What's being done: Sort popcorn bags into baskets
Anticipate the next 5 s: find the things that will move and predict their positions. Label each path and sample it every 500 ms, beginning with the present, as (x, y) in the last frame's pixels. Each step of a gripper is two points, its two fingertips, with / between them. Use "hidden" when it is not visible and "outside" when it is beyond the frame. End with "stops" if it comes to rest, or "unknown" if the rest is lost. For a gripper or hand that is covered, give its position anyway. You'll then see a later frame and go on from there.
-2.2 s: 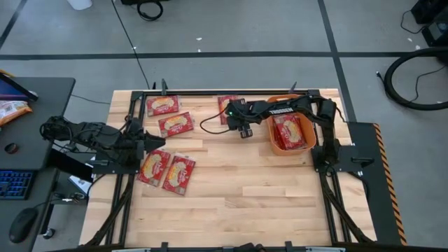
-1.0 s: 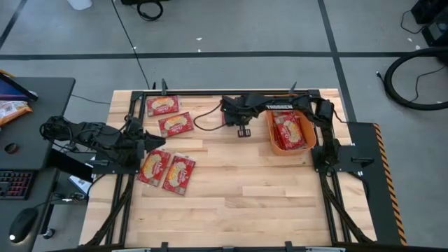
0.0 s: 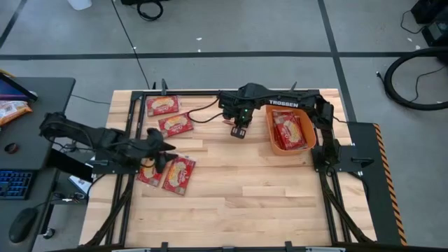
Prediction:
red popcorn bag: (233, 116) (237, 125) (237, 131) (238, 137) (246, 136) (246, 131) (244, 126) (243, 122) (242, 122) (243, 123) (262, 121)
robot's left gripper: (176, 148)/(179, 156) (188, 145)/(191, 153) (205, 141)/(207, 148) (223, 137)/(225, 144) (238, 132)/(239, 140) (246, 132)/(245, 141) (249, 136)/(248, 138) (244, 127)/(244, 128) (244, 127)/(244, 129) (245, 126)/(244, 130) (229, 114)/(228, 125)
robot's right gripper: (240, 126)/(240, 126) (240, 132)/(240, 132) (241, 132)/(241, 132) (244, 137)/(244, 137) (252, 135)/(252, 135) (258, 128)/(258, 128) (258, 118)/(258, 117) (265, 113)/(267, 106) (245, 121)/(247, 111) (243, 120)/(243, 119) (263, 123)/(263, 121)

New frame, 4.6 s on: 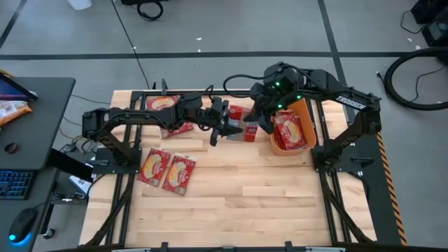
red popcorn bag: (243, 123) (267, 120) (277, 115) (284, 115) (286, 118) (288, 124) stops
robot's left gripper: (244, 124)/(243, 130) (224, 115)/(223, 125) (203, 118)/(204, 128) (194, 123)/(193, 133) (193, 124)/(192, 133) (185, 129)/(187, 138) (186, 126)/(189, 136) (188, 126)/(191, 135) (182, 130)/(184, 138) (176, 127)/(178, 136) (173, 131)/(174, 136)
robot's right gripper: (243, 121)/(243, 120) (267, 120)/(267, 118) (275, 115)/(275, 114) (282, 113)/(282, 112) (285, 122)/(284, 121) (296, 129)/(294, 124) (298, 126)/(298, 119) (278, 125)/(280, 117) (265, 131)/(267, 124) (256, 131)/(258, 124) (254, 129)/(256, 122)

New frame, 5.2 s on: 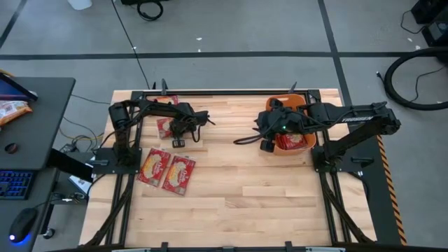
red popcorn bag: (174, 127) (178, 131) (199, 137) (215, 148) (218, 148) (244, 132) (281, 117) (286, 120) (287, 123) stops
robot's left gripper: (173, 133)/(173, 134) (176, 137)/(176, 137) (192, 143)/(192, 143) (207, 153)/(207, 153) (212, 151)/(212, 151) (206, 138)/(206, 142) (205, 132)/(204, 136) (199, 140)/(199, 144) (191, 133)/(193, 138) (189, 124)/(191, 128) (178, 115)/(182, 122)
robot's right gripper: (253, 128)/(254, 122) (252, 126)/(253, 119) (238, 139)/(238, 129) (225, 144)/(225, 131) (228, 145)/(227, 139) (249, 133)/(249, 132) (278, 113)/(279, 111) (285, 119)/(285, 117) (290, 140)/(291, 136) (289, 136)/(291, 130) (280, 145)/(285, 136)

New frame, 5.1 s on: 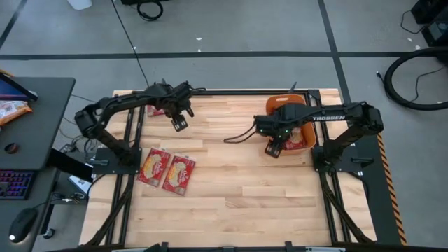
red popcorn bag: (154, 167) (154, 167) (154, 167) (154, 167) (154, 167) (154, 167) (153, 169) (153, 169) (176, 169) (211, 164) (228, 151)
robot's left gripper: (176, 114)/(180, 121) (173, 142)/(175, 149) (171, 150)/(174, 157) (159, 157)/(164, 163) (160, 157)/(167, 162) (164, 156)/(171, 161) (163, 162)/(168, 167) (166, 166)/(166, 166) (186, 165)/(186, 165) (215, 162)/(215, 162) (224, 159)/(224, 160)
robot's right gripper: (275, 147)/(279, 139) (266, 148)/(269, 138) (255, 141)/(258, 132) (246, 136)/(250, 127) (229, 126)/(233, 116) (226, 123)/(229, 113) (226, 128)/(228, 117) (227, 132)/(229, 121) (230, 143)/(229, 132) (231, 157)/(227, 144) (233, 161)/(228, 151)

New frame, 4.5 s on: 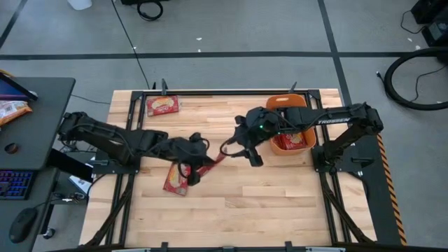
red popcorn bag: (211, 164) (228, 151) (245, 138) (262, 127) (279, 123) (287, 123) stops
robot's left gripper: (215, 162)/(215, 162) (224, 159)/(224, 160) (223, 152)/(224, 154) (215, 147)/(218, 154) (201, 142)/(204, 147) (180, 131)/(184, 136) (163, 120)/(166, 125) (156, 114)/(159, 119) (157, 111)/(160, 117) (154, 113)/(156, 120) (159, 114)/(159, 115)
robot's right gripper: (231, 157)/(227, 144) (233, 161)/(228, 151) (233, 157)/(232, 155) (271, 124)/(271, 121) (289, 109)/(290, 107) (292, 123)/(294, 116) (280, 123)/(285, 112) (253, 128)/(257, 117) (243, 141)/(247, 130) (238, 142)/(241, 131) (236, 145)/(240, 134)

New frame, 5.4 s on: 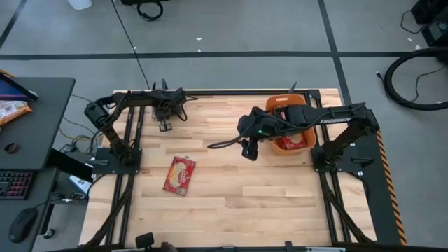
red popcorn bag: hidden hidden (219, 133) (226, 140) (228, 145) (225, 145) (224, 145) (224, 145) (224, 145) (223, 144) (226, 147)
robot's left gripper: (161, 116)/(162, 116) (185, 126)/(185, 126) (208, 139)/(208, 139) (224, 144)/(224, 145) (218, 145)/(220, 151) (209, 153)/(211, 161) (211, 142)/(211, 151) (216, 139)/(213, 147) (214, 140)/(210, 146) (210, 141)/(210, 142) (211, 148)/(211, 148)
robot's right gripper: (237, 142)/(240, 130) (236, 131)/(237, 120) (232, 133)/(232, 119) (238, 141)/(236, 132) (255, 133)/(255, 133) (244, 135)/(244, 130) (244, 143)/(244, 137) (245, 150)/(246, 145) (243, 150)/(245, 145) (242, 146)/(243, 140) (244, 145)/(244, 137)

